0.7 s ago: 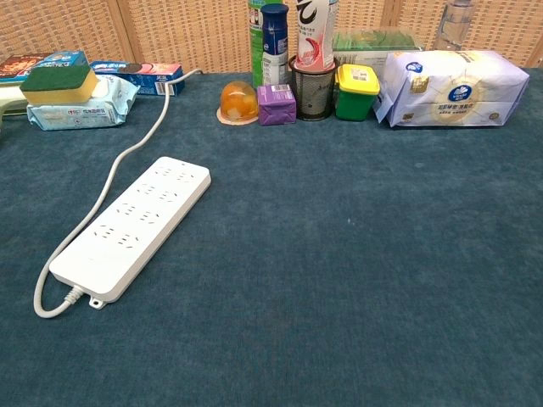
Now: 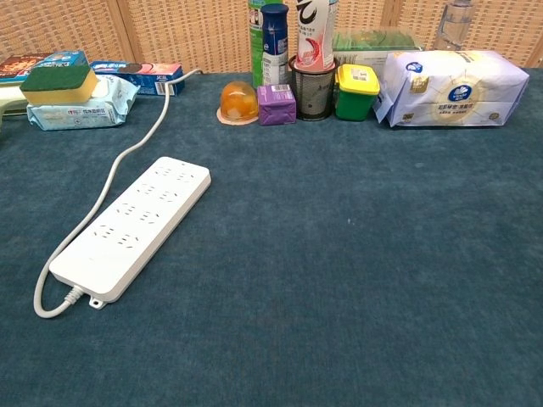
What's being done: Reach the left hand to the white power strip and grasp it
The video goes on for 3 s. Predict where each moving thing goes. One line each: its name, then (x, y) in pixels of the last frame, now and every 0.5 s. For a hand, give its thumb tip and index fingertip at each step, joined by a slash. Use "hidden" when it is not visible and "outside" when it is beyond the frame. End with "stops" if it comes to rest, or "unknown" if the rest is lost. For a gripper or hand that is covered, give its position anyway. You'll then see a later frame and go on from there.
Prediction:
left robot hand: outside outside (19, 257)/(50, 243) (55, 263)/(83, 251) (68, 266)/(94, 254) (69, 266)/(94, 254) (62, 257)/(88, 243)

